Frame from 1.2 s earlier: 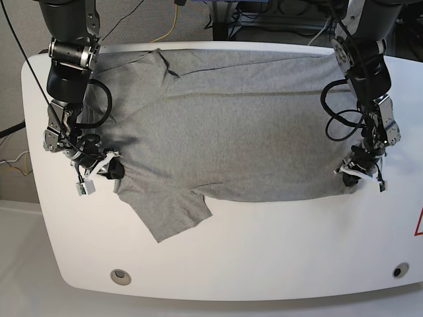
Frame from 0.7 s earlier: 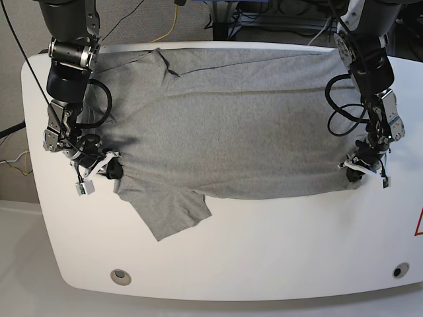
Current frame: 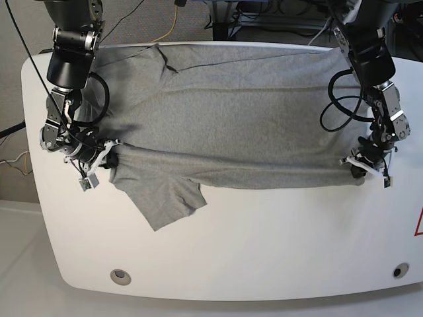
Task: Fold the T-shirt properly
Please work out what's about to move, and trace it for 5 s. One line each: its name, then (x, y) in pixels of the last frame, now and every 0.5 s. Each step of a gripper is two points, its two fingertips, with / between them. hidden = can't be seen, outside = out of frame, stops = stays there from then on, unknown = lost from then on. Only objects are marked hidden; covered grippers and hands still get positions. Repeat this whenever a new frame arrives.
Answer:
grey T-shirt: (215, 123) (212, 119) (211, 118) (210, 119) (209, 119) (208, 119) (208, 118) (207, 111) (206, 105) (204, 99) (202, 94)
robot's left gripper: (360, 178)/(358, 178) (357, 173)/(356, 173) (359, 174)/(358, 174) (358, 180)/(357, 180) (356, 184)/(355, 184) (357, 190)/(356, 190) (364, 179)/(363, 179) (360, 167)/(359, 167) (357, 154)/(356, 154) (355, 141)/(353, 141) (360, 129)/(358, 129)
robot's right gripper: (114, 164)/(112, 165) (104, 161)/(103, 161) (103, 162)/(102, 162) (97, 175)/(95, 175) (94, 174)/(93, 174) (84, 180)/(82, 181) (74, 162)/(72, 162) (70, 154)/(69, 155) (69, 143)/(68, 143) (66, 132)/(64, 132) (69, 118)/(68, 119)

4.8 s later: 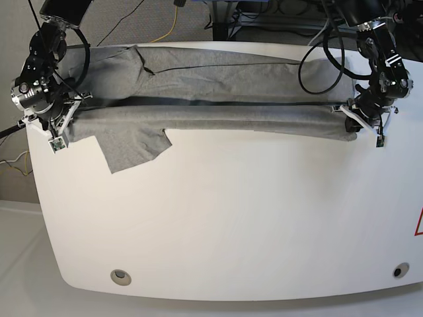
robot's left gripper: (354, 133)/(353, 133) (359, 124)/(358, 124) (353, 113)/(351, 113) (352, 113)/(351, 113) (352, 112)/(351, 112) (352, 112)/(351, 112) (357, 112)/(342, 114) (359, 114)/(339, 115) (367, 120)/(343, 119) (381, 129)/(356, 129) (393, 138)/(369, 139)
robot's right gripper: (66, 125)/(65, 126) (67, 107)/(66, 107) (73, 97)/(72, 97) (78, 91)/(77, 91) (83, 84)/(82, 85) (84, 88)/(83, 88) (90, 87)/(76, 89) (97, 84)/(64, 91) (83, 97)/(49, 103) (76, 110)/(41, 116) (82, 123)/(47, 130)

